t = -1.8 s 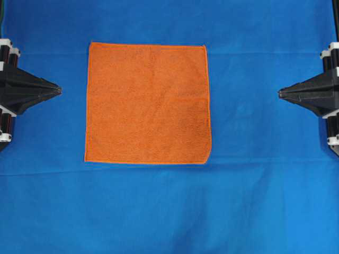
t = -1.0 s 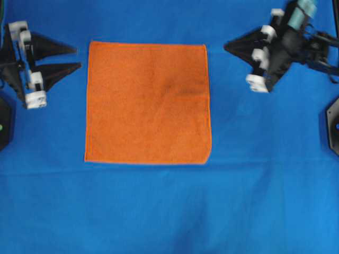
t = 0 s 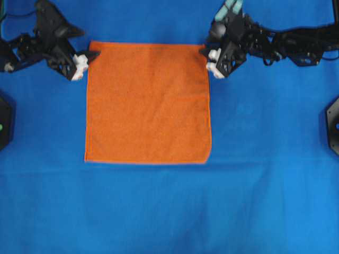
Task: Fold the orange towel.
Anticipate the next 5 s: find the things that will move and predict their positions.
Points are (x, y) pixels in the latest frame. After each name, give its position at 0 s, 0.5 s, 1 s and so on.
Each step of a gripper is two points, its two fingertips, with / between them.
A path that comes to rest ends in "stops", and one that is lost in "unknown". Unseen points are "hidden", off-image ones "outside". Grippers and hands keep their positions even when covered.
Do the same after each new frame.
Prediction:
orange towel: (148, 104) (148, 100) (147, 97) (147, 100) (146, 119) (147, 126) stops
robot's left gripper: (85, 32)/(102, 56) (93, 48)/(94, 50) (92, 39)/(94, 41) (93, 50)/(95, 53) (83, 95)/(84, 99) (83, 131)/(82, 134) (89, 133)/(88, 149) (88, 120)/(86, 149) (81, 80)/(85, 107) (87, 83)/(93, 107) (88, 86)/(94, 103)
robot's right gripper: (198, 58)/(210, 37) (201, 50)/(205, 43) (201, 44)/(205, 36) (203, 48)/(207, 39) (204, 95)/(206, 86) (206, 128)/(208, 118) (204, 148)/(206, 127) (203, 153)/(205, 121) (203, 109)/(212, 80) (201, 107)/(210, 81) (201, 110)/(208, 89)

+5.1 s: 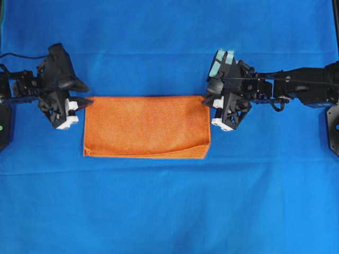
orange towel: (147, 126) (147, 126) (148, 108) (152, 100) (159, 89) (170, 80) (180, 84) (205, 88) (212, 91) (193, 92) (188, 91)
robot's left gripper: (90, 91)/(93, 103) (93, 98)/(94, 102) (87, 86)/(88, 90) (78, 89)/(79, 94) (108, 117)/(107, 122) (168, 138)/(167, 143) (196, 140)/(195, 146) (251, 148)/(250, 153) (220, 150)/(219, 155) (187, 150)/(187, 156) (188, 143)/(184, 175)
robot's right gripper: (202, 108)/(206, 95) (202, 106)/(205, 97) (207, 93)/(209, 83) (210, 94)/(212, 83) (197, 47)/(202, 37) (167, 10)/outside (175, 9)/outside (221, 16)/(226, 6) (195, 25)/(199, 14) (174, 26)/(177, 16) (174, 38)/(184, 6)

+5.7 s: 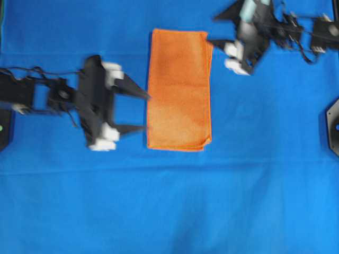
orange towel: (180, 90) (180, 90) (180, 90) (180, 90) (179, 90) (178, 89) (177, 87) (176, 90) (176, 100) (175, 109) (175, 115)
robot's left gripper: (151, 96)/(150, 129) (105, 74)/(106, 106) (103, 74)/(105, 106) (130, 40)/(137, 70) (149, 19)/(160, 41) (153, 27)/(159, 38) (155, 35)/(156, 37) (154, 29)/(155, 31) (151, 44)/(152, 47) (146, 97)/(146, 100) (145, 120)/(145, 123)
robot's right gripper: (204, 48)/(214, 15) (239, 95)/(245, 62) (238, 98)/(244, 65) (222, 54)/(235, 26) (202, 47)/(216, 25) (203, 50)/(211, 38) (202, 50)/(206, 43) (201, 42)/(205, 34) (202, 57)/(206, 48) (204, 102)/(206, 91) (200, 124)/(202, 111)

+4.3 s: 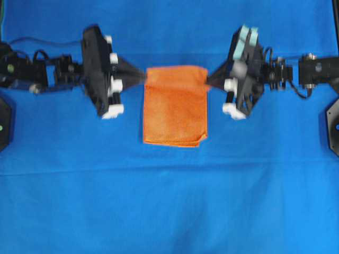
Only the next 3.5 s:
orange towel: (175, 106) (175, 113) stops
robot's left gripper: (147, 76)/(148, 79) (144, 115)/(144, 118) (146, 111)/(146, 132) (135, 99)/(134, 131) (95, 91)/(93, 126) (64, 94)/(62, 127) stops
robot's right gripper: (204, 89)/(207, 78) (202, 116)/(204, 106) (197, 137)/(201, 109) (203, 133)/(207, 101) (241, 127)/(242, 92) (270, 130)/(269, 98) stops

